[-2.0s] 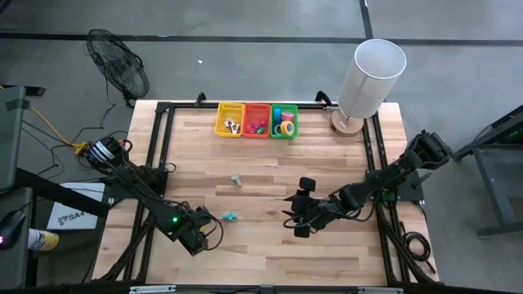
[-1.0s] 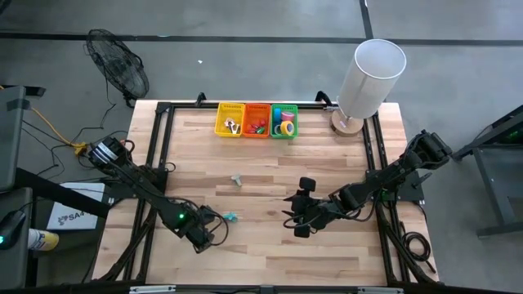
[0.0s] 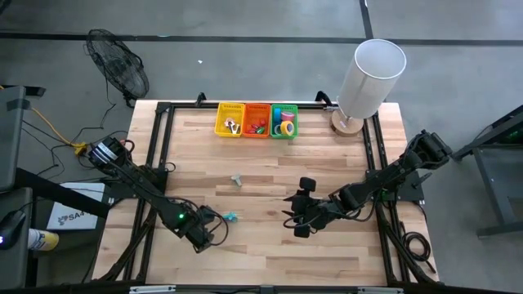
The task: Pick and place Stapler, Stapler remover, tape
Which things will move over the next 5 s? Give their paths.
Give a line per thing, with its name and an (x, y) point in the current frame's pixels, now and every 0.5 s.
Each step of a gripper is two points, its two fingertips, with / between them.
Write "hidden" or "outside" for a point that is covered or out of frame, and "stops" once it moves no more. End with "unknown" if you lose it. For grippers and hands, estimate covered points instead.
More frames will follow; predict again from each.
small yellow stapler: (203, 229) hidden hidden hidden (251, 149) hidden hidden hidden hidden hidden (256, 128)
robot's left gripper: (200, 227)/(201, 230) (203, 224)/(204, 226) (215, 208)/(216, 211) (232, 186)/(233, 189) (247, 157)/(247, 160) (250, 130)/(251, 133) (251, 118)/(251, 121) (253, 124)/(253, 126) (252, 122)/(253, 127) (253, 121)/(253, 127) (254, 123)/(252, 132)
robot's right gripper: (282, 211)/(283, 201) (282, 211)/(283, 201) (282, 211)/(284, 201) (282, 210)/(284, 201) (282, 207)/(284, 198) (282, 202)/(285, 192) (283, 194)/(286, 185) stops

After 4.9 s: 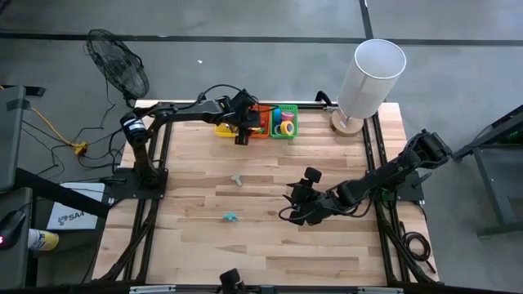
robot's left gripper: (256, 122)/(255, 130) (246, 139)/(242, 147) (248, 167)/(240, 172) (246, 175)/(238, 180) (244, 178)/(236, 183) (243, 177)/(235, 182) (241, 177)/(234, 181) (240, 177)/(234, 181) (239, 168)/(232, 172) (234, 149)/(228, 154) (227, 135)/(221, 140)

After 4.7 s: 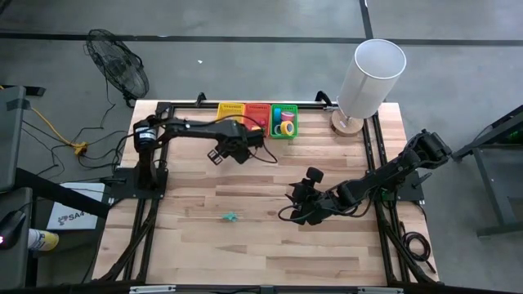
robot's left gripper: (231, 143)/(225, 148) (226, 131)/(221, 136) (228, 121)/(223, 126) (225, 113)/(224, 119) (229, 116)/(230, 123) (229, 116)/(231, 124) (228, 111)/(228, 121) (224, 135)/(221, 145) (220, 162)/(216, 172) (217, 187)/(214, 197) (222, 199)/(219, 210)

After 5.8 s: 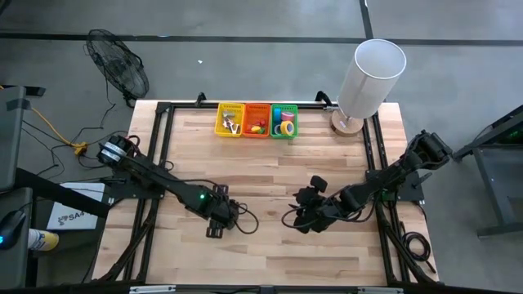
robot's left gripper: (227, 207)/(226, 219) (231, 209)/(229, 220) (232, 208)/(231, 217) (233, 212)/(233, 214) (237, 211)/(237, 214) (249, 203)/(252, 215) (243, 203)/(245, 214) (240, 196)/(238, 207) (244, 196)/(241, 207) stops
robot's right gripper: (289, 204)/(293, 196) (288, 205)/(291, 197) (288, 205)/(291, 197) (288, 206)/(291, 197) (288, 206)/(291, 197) (288, 205)/(291, 197) (286, 208)/(289, 200) (271, 215)/(274, 207) (266, 220)/(270, 212) (262, 221)/(266, 211) (260, 219)/(265, 203)

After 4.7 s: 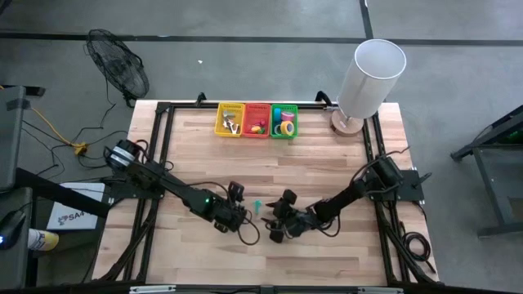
teal staple remover: (257, 207) (257, 207) (257, 207) (257, 207) (257, 207) (257, 207) (257, 207) (258, 202) (258, 194) (258, 195) (257, 187)
robot's left gripper: (244, 199)/(240, 209) (243, 200)/(239, 210) (243, 201)/(239, 211) (243, 201)/(239, 211) (243, 201)/(239, 211) (242, 201)/(239, 212) (242, 201)/(239, 212) (237, 199)/(233, 209) (230, 186)/(227, 197) (236, 173)/(234, 181) (250, 180)/(247, 184)
robot's right gripper: (261, 218)/(266, 206) (260, 216)/(265, 198) (258, 216)/(261, 198) (256, 215)/(259, 196) (250, 218)/(252, 200) (251, 218)/(252, 202) (251, 217)/(252, 204) (252, 214)/(254, 201) (252, 202)/(254, 189) (251, 201)/(252, 188) (250, 196)/(251, 184)

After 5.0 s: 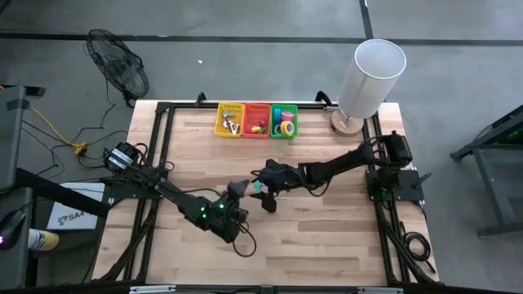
teal staple remover: (257, 187) (257, 188) (258, 189) (258, 190) (259, 192) (258, 190) (256, 188) (253, 158) (235, 127) hidden hidden
robot's left gripper: (249, 179)/(246, 184) (254, 184)/(250, 188) (257, 181)/(253, 185) (260, 183)/(256, 187) (260, 185)/(258, 186) (260, 184)/(258, 186) (259, 181)/(257, 182) (249, 151)/(248, 153) (233, 128)/(233, 133) (225, 123)/(227, 127) (224, 122)/(226, 126)
robot's right gripper: (250, 196)/(252, 184) (249, 198)/(249, 186) (249, 199)/(247, 187) (250, 204)/(246, 192) (250, 205)/(246, 192) (250, 203)/(247, 190) (262, 191)/(260, 177) (284, 166)/(288, 153) (288, 165)/(294, 152) stops

